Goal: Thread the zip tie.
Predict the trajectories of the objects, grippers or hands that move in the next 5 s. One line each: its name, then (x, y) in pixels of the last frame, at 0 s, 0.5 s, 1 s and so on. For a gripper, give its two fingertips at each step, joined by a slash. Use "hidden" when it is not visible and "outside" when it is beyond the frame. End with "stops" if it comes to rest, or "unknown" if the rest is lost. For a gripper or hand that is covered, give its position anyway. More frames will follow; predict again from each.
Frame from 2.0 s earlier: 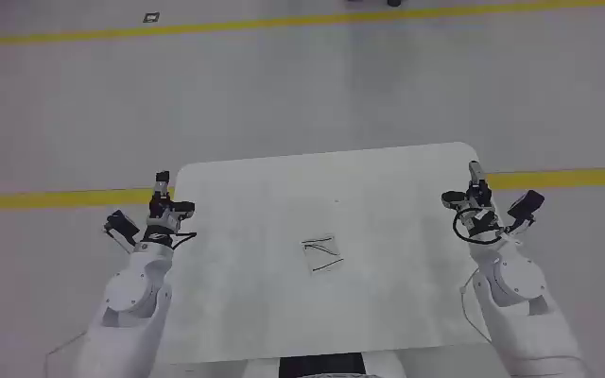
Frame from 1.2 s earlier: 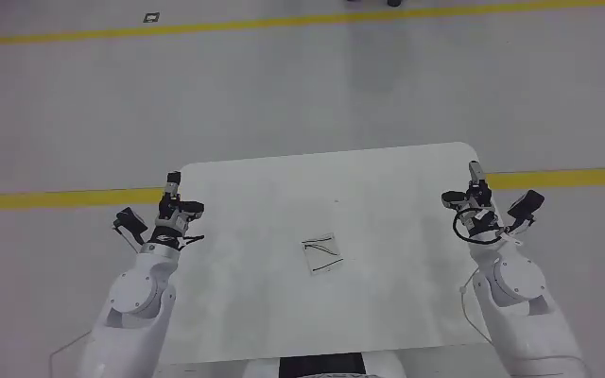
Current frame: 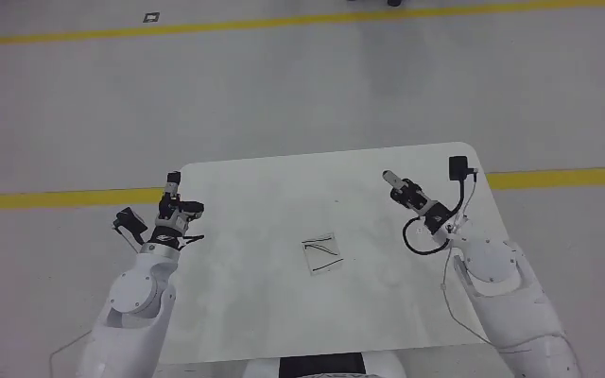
robot's right gripper: (386, 172)/(396, 186) (356, 188)/(382, 189) (329, 218)/(363, 200) (324, 236)/(356, 204) (315, 242)/(342, 205) (314, 245)/(341, 206) (317, 271)/(337, 225) (314, 275)/(333, 228) (310, 279)/(330, 234) (310, 278)/(330, 233) (317, 267)/(329, 243)

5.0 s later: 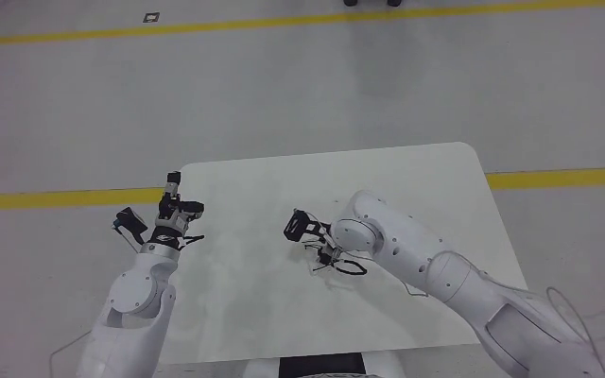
robot's right gripper: (317, 267)/(329, 243) (323, 254)/(325, 249) (322, 249)/(323, 248) (322, 250)/(323, 249) (322, 250)/(322, 249) (319, 257)/(325, 244) (321, 252)/(321, 252) (321, 253)/(324, 246) (321, 254)/(326, 243) (321, 253)/(325, 246) (322, 249)/(322, 249)

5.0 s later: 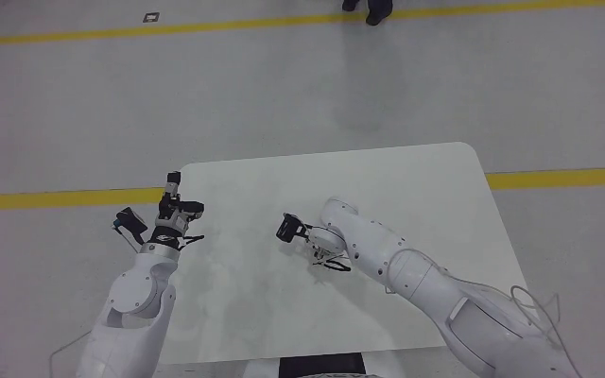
black zip tie: (321, 247) (321, 247) (320, 246) (312, 241) (297, 232) (280, 214) (274, 201) (267, 186) (262, 172) stops
robot's left gripper: (195, 204)/(174, 173) (195, 204)/(174, 173) (195, 204)/(174, 173) (195, 204)/(174, 173) (195, 204)/(174, 173) (195, 204)/(174, 173) (195, 204)/(174, 173) (195, 204)/(174, 173) (195, 204)/(174, 173) (195, 204)/(174, 173) (199, 188)/(217, 184)
robot's right gripper: (322, 249)/(322, 249) (323, 249)/(323, 249) (322, 248)/(322, 248) (317, 242)/(317, 241) (302, 237)/(303, 237) (278, 213)/(279, 213) (275, 209)/(275, 208) (267, 184)/(267, 184) (262, 174)/(262, 174) (261, 173)/(261, 173) (262, 169)/(262, 170)

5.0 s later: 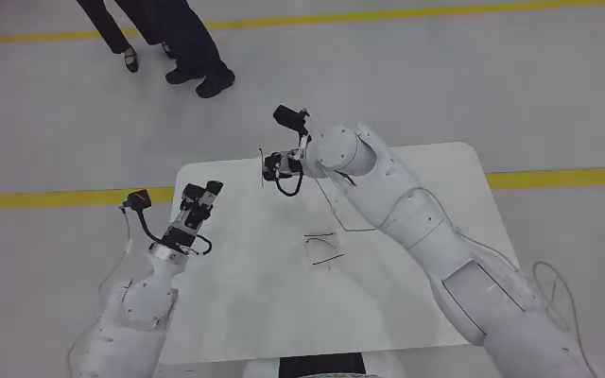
robot's left gripper: (199, 188)/(217, 184) (204, 183)/(245, 197) (210, 186)/(257, 224) (215, 184)/(261, 223) (212, 176)/(260, 214) (211, 171)/(259, 209) (221, 176)/(256, 205) (230, 180)/(258, 207) (219, 177)/(262, 216) stops

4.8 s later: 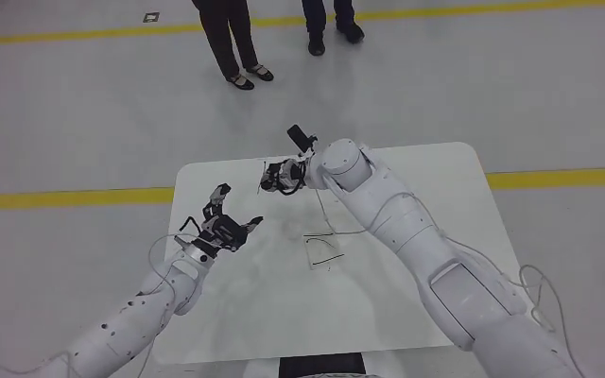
robot's left gripper: (222, 182)/(262, 218) (223, 180)/(262, 217) (229, 181)/(262, 214) (244, 186)/(261, 204) (249, 184)/(262, 199) (252, 183)/(263, 195) (254, 184)/(262, 193) (257, 184)/(264, 192) (262, 188)/(262, 188) stops
robot's right gripper: (261, 178)/(261, 179) (262, 180)/(262, 180) (262, 183)/(262, 183) (261, 184)/(262, 184) (260, 184)/(261, 184) (261, 184)/(261, 185) (261, 184)/(262, 185) (262, 184)/(262, 184) (263, 183)/(263, 184) (263, 182)/(265, 184) (259, 159)/(287, 193)

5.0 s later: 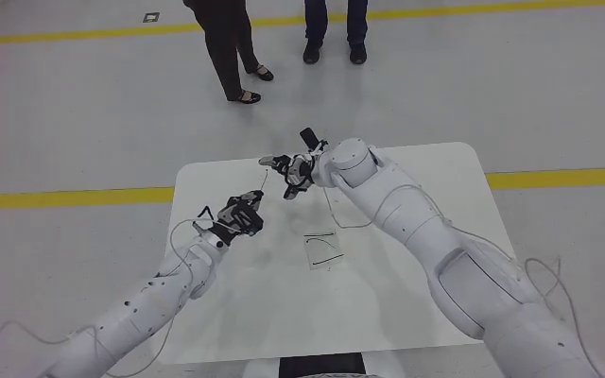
black zip tie: (262, 185) (260, 187) (254, 193) (252, 197) (253, 200) (253, 203) (253, 206) (258, 206) (252, 215) (244, 226) (242, 229)
robot's left gripper: (260, 189)/(260, 190) (256, 191)/(257, 191) (248, 192)/(248, 192) (249, 203)/(249, 203) (242, 199)/(242, 199) (242, 202)/(242, 202) (250, 209)/(250, 209) (250, 204)/(250, 204) (249, 217)/(250, 217) (234, 223)/(234, 223) (227, 231)/(227, 231)
robot's right gripper: (259, 159)/(287, 193) (272, 147)/(296, 185) stops

